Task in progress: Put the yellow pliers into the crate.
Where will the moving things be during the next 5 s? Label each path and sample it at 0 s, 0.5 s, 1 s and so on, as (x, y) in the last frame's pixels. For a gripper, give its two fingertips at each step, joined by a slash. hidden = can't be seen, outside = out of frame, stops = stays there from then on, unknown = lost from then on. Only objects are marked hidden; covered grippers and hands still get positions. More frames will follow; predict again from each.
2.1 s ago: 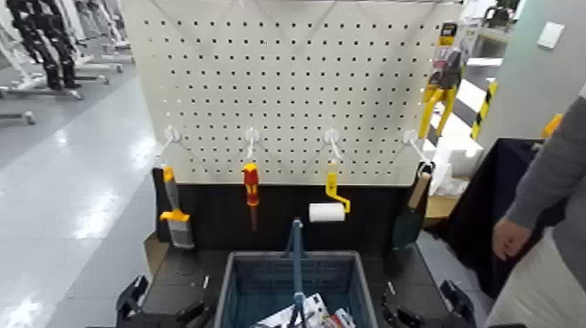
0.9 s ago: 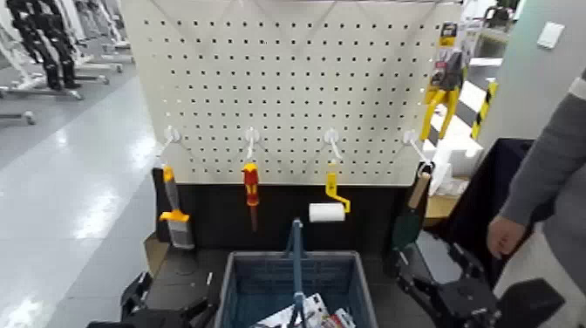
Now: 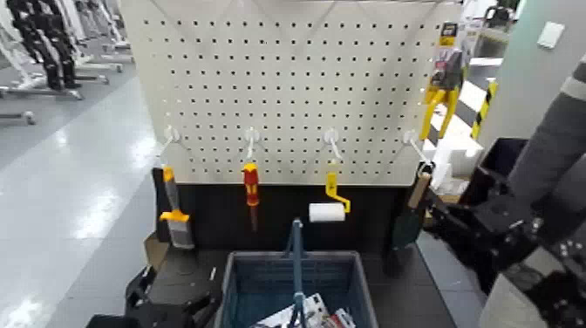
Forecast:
yellow pliers in packaging: (445, 80) (444, 80) (444, 80) (444, 80) (443, 79) (441, 77) (441, 73) (447, 61) (452, 48) (463, 40) (469, 51)
left gripper: (151, 268)/(214, 268) (154, 264)/(217, 266) (158, 261)/(221, 264) (162, 256)/(224, 262) (165, 253)/(227, 260) (167, 252)/(228, 258) stops
right gripper: (428, 188)/(479, 168) (440, 152)/(484, 128) (443, 128)/(484, 103) (444, 108)/(483, 81) (442, 91)/(477, 66) (434, 82)/(466, 63) (430, 72)/(457, 59) (436, 62)/(455, 52) (443, 52)/(453, 46) (452, 43)/(462, 37) (457, 56)/(468, 48)

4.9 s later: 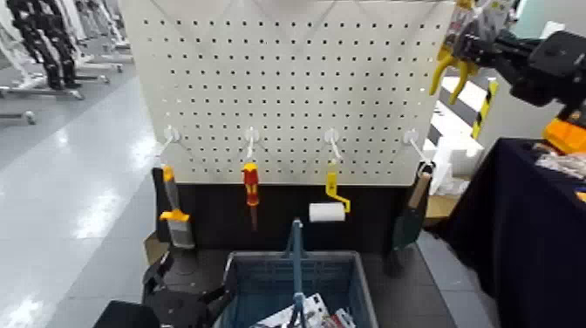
yellow pliers in packaging: (469, 43) (472, 81) (432, 158) (385, 211) (355, 245) (342, 258) (329, 271) (331, 282) (342, 291) (337, 299) (322, 305)
left gripper: (170, 253)/(230, 259) (174, 249)/(235, 257) (176, 250)/(239, 258) (176, 250)/(239, 258) (175, 250)/(237, 258) (175, 250)/(238, 258) (176, 250)/(238, 258) (175, 250)/(237, 258) (174, 250)/(236, 258) (170, 255)/(233, 261) (164, 264)/(228, 268)
right gripper: (457, 48)/(467, 40) (460, 88)/(470, 81) (418, 161)/(428, 153) (376, 212)/(385, 204) (348, 245)/(357, 237) (335, 258)/(344, 249) (322, 270)/(330, 262) (322, 277)/(335, 264) (331, 281)/(352, 259) (347, 286)/(380, 266) (367, 293)/(415, 283)

